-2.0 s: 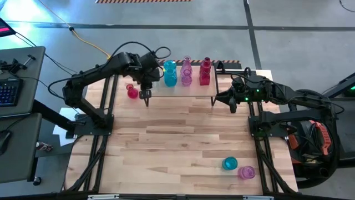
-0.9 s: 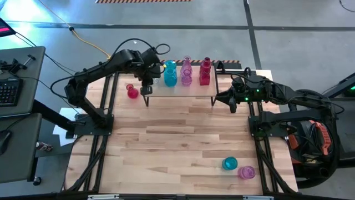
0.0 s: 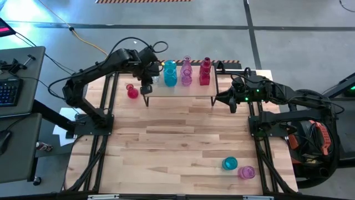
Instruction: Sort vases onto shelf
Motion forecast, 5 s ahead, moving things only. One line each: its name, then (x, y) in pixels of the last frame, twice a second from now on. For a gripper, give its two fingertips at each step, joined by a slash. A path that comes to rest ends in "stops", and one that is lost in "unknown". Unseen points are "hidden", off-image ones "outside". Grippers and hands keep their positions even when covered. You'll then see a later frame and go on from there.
robot's left gripper: (152, 81)/(153, 83) (150, 93)/(151, 95) (150, 110)/(150, 112) (145, 120)/(145, 122) (142, 125)/(142, 127) (137, 127)/(137, 129) (135, 132)/(134, 135) stops
robot's right gripper: (216, 98)/(216, 96) (216, 98)/(217, 96) (215, 98)/(217, 96) (216, 96)/(216, 92) (211, 108)/(212, 108) (216, 136)/(218, 136) (225, 157)/(228, 158) (235, 158)/(239, 157) (234, 162)/(238, 162) stops

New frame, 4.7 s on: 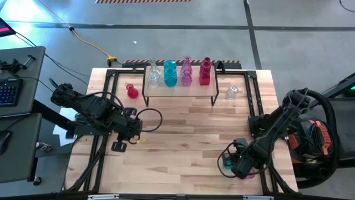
small teal glass vase: (230, 163) (228, 163) (226, 163) (219, 162) (212, 159) (202, 150) (192, 137) (188, 127) (189, 124) stops
robot's left gripper: (135, 134)/(134, 137) (135, 134)/(134, 136) (135, 134)/(134, 136) (135, 134)/(134, 136) (135, 133)/(134, 136) (141, 123)/(140, 125) (150, 125)/(150, 127) (153, 116)/(153, 119) (154, 107)/(155, 115) (152, 103)/(155, 115) (156, 100)/(158, 114)
robot's right gripper: (234, 161)/(238, 161) (235, 161)/(237, 161) (232, 161)/(232, 161) (225, 162)/(225, 162) (217, 157)/(217, 157) (209, 149)/(209, 149) (193, 134)/(193, 134) (186, 122)/(186, 122) (188, 120)/(188, 120) (193, 118)/(193, 118) (200, 110)/(200, 110)

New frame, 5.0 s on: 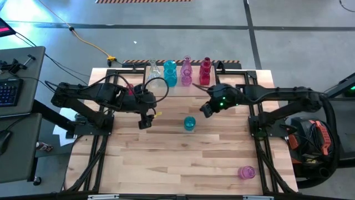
robot's left gripper: (155, 100)/(157, 114) (178, 98)/(180, 113) (178, 82)/(185, 95) (189, 94)/(192, 107) (188, 105)/(191, 116) (187, 108)/(190, 118) (187, 108)/(190, 118) (187, 111)/(190, 120) (186, 113)/(188, 119) (187, 117)/(187, 117) (186, 117)/(186, 118)
robot's right gripper: (200, 110)/(200, 110) (205, 110)/(205, 110) (210, 113)/(210, 113) (214, 113)/(214, 113) stops

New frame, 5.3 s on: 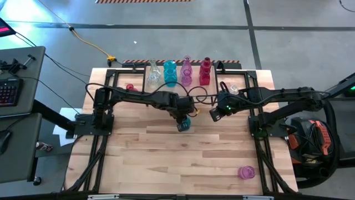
small teal glass vase: (185, 123) (180, 125) (174, 119) (170, 105) (171, 93) (168, 89) stops
robot's left gripper: (185, 119)/(185, 119) (180, 119)/(180, 120) (174, 114)/(174, 114) (166, 98)/(166, 98) (166, 85)/(166, 85) (164, 82)/(164, 82) (167, 85)/(167, 85) (167, 83)/(167, 83) stops

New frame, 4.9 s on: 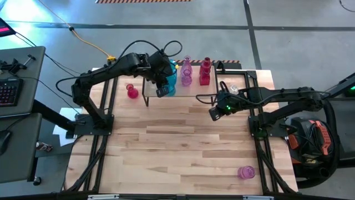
robot's left gripper: (168, 82)/(168, 83) (169, 81)/(170, 83) (169, 79)/(169, 81) (169, 78)/(170, 80) (169, 78)/(170, 81) (167, 75)/(169, 79) (166, 83)/(167, 87) (163, 97)/(164, 101) (162, 105)/(163, 110) (161, 111)/(161, 116) (160, 114)/(161, 119)
robot's right gripper: (214, 111)/(214, 111) (214, 111)/(214, 111) (214, 111)/(214, 111) (214, 111)/(214, 111) (214, 111)/(214, 111) (214, 111)/(214, 111) (214, 111)/(214, 111) (214, 111)/(214, 111) (213, 111)/(213, 111) (219, 129)/(219, 129) (227, 144)/(227, 144)

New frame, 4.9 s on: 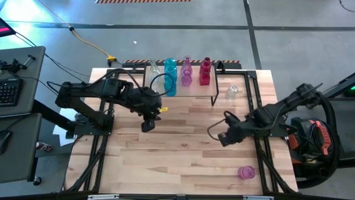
small pink glass vase: (246, 173) (246, 173) (246, 173) (246, 173) (246, 173) (246, 173) (246, 174) (245, 174) (241, 171) (227, 160) (214, 150)
robot's left gripper: (160, 114)/(161, 118) (160, 117)/(160, 122) (160, 117)/(160, 122) (159, 117)/(159, 122) (160, 116)/(161, 121) (162, 116)/(162, 121) (162, 116)/(162, 121) (162, 116)/(162, 121) (163, 115)/(163, 120) (174, 114)/(174, 119) (185, 118)/(185, 123)
robot's right gripper: (225, 142)/(225, 142) (230, 154)/(233, 153) (243, 168)/(250, 167) (250, 174)/(256, 172) (253, 170)/(259, 168) (252, 171)/(258, 168) (252, 173)/(259, 170) (255, 172)/(256, 172) (250, 172)/(250, 172) (237, 159)/(237, 159) (220, 138)/(220, 138)

